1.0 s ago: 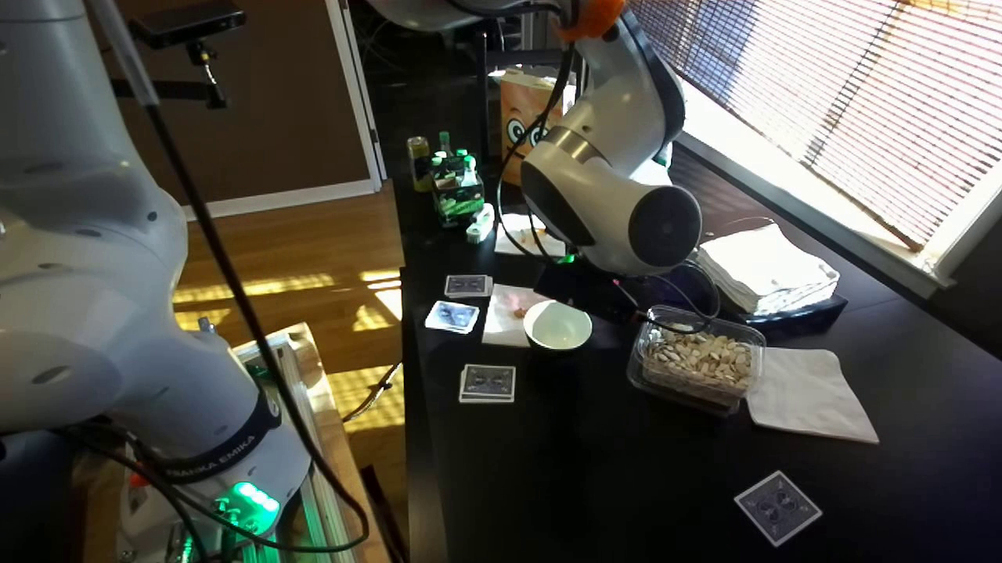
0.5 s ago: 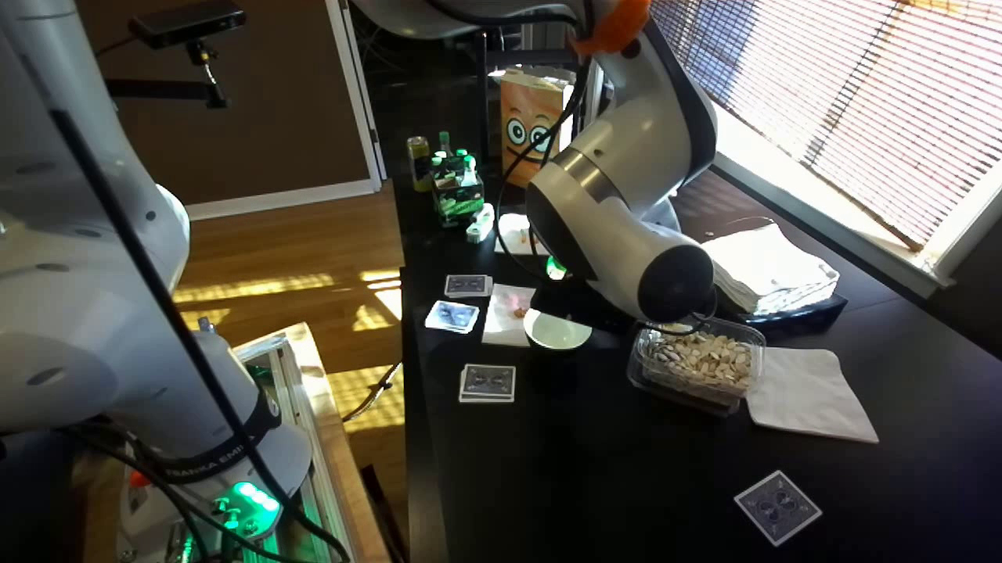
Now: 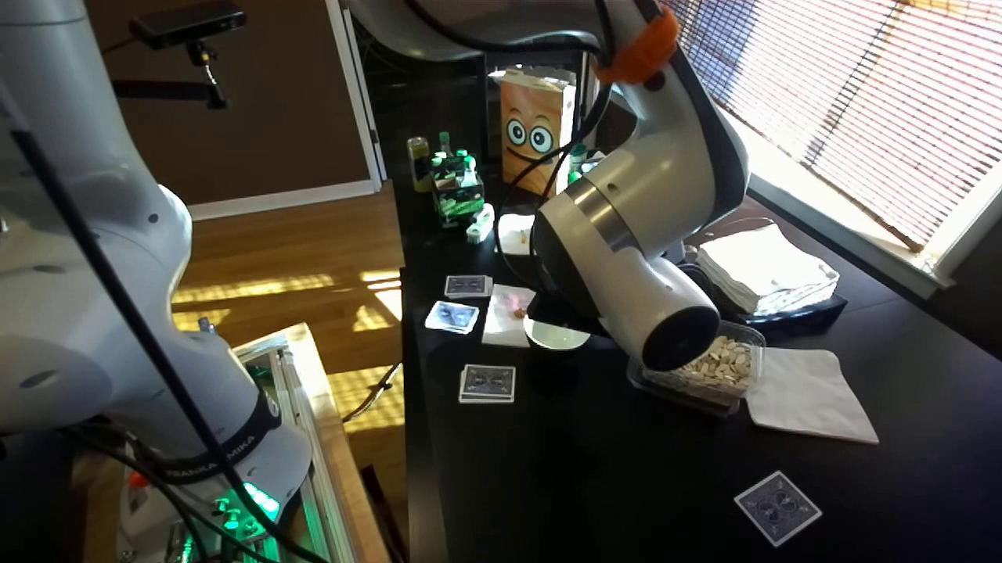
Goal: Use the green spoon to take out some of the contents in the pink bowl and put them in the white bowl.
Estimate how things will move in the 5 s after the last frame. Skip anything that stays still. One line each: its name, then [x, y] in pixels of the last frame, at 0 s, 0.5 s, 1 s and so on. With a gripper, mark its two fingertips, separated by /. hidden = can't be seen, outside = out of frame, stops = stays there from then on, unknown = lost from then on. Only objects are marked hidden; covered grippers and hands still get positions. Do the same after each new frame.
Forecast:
green plastic spoon: hidden hidden hidden [573, 216] [574, 218] [595, 228] hidden [623, 274] [628, 287] [631, 298] [630, 310]
gripper: [564, 224]/[555, 221] [566, 217]/[557, 215] [572, 214]/[562, 211] [576, 215]/[566, 213] [582, 222]/[572, 220] [590, 224]/[581, 222] [606, 242]/[597, 240] [621, 264]/[612, 262] [634, 289]/[625, 286] [641, 302]/[632, 299] [637, 311]/[629, 308]

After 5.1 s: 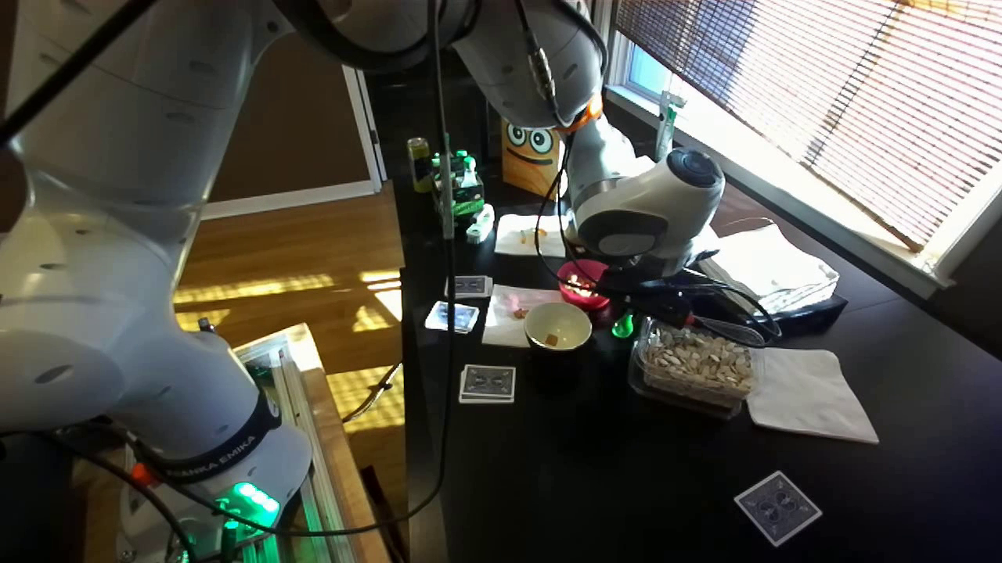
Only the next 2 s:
gripper: [636, 314]/[628, 310] [645, 318]/[621, 307] [669, 297]/[625, 281] [684, 273]/[639, 255] [650, 272]/[606, 249]

